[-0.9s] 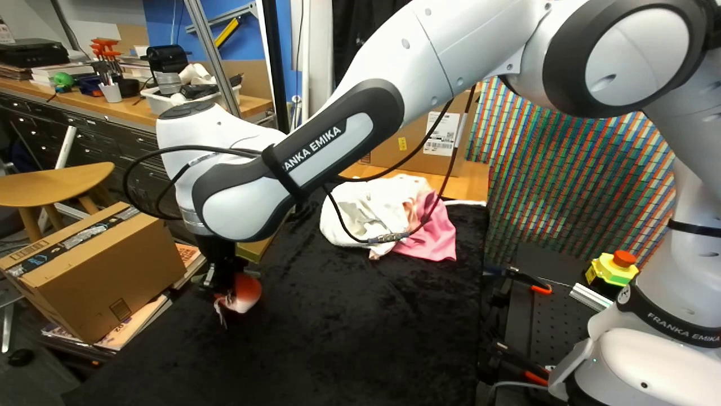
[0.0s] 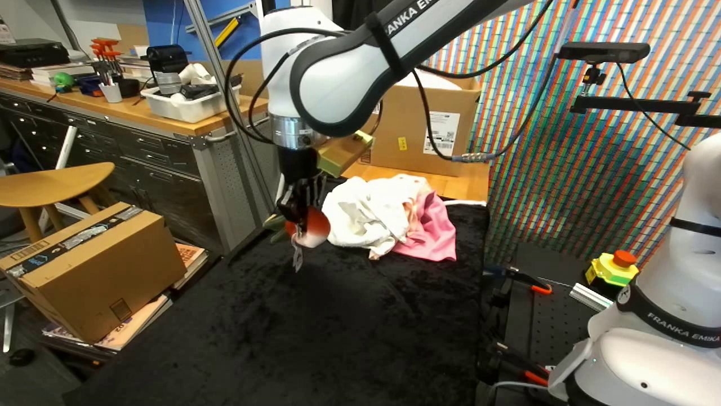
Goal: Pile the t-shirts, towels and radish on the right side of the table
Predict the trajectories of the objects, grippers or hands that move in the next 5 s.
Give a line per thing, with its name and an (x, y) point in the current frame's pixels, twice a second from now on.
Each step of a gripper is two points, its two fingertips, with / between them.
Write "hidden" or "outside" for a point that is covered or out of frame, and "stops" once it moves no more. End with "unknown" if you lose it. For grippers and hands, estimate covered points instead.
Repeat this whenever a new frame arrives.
red plush radish: (303, 228) (347, 203) (381, 186) (393, 180) (397, 196) (395, 216) (393, 218) (390, 209) stops
gripper: (307, 227)/(304, 230) (357, 195)/(353, 198) (386, 185)/(382, 187) (398, 176)/(394, 177) (403, 190)/(399, 191) (395, 221)/(391, 223) (395, 221)/(390, 223) (396, 208)/(377, 214) (395, 191)/(365, 199) (394, 174)/(363, 183) (397, 169)/(367, 186)

